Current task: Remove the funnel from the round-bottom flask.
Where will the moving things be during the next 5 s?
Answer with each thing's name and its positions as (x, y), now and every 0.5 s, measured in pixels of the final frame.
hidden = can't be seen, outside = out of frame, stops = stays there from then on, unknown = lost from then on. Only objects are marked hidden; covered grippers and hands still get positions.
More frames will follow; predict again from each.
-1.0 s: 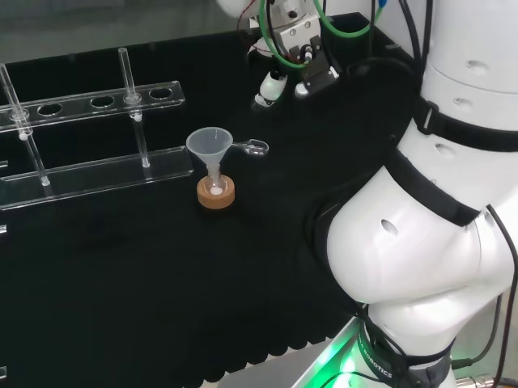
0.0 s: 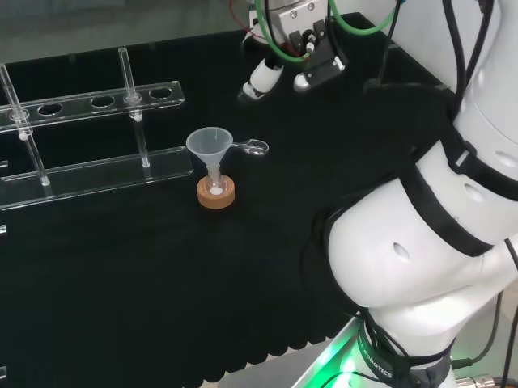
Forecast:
translucent plastic funnel: (210, 148) (210, 148) (210, 148) (210, 148) (210, 148) (210, 148) (210, 148) (210, 148) (210, 144) (211, 132) (211, 125)
robot's hand: (248, 74) (219, 100) (207, 113) (198, 125) (194, 131) (194, 138) (196, 145) (206, 149) (214, 151) (215, 138) (213, 120)

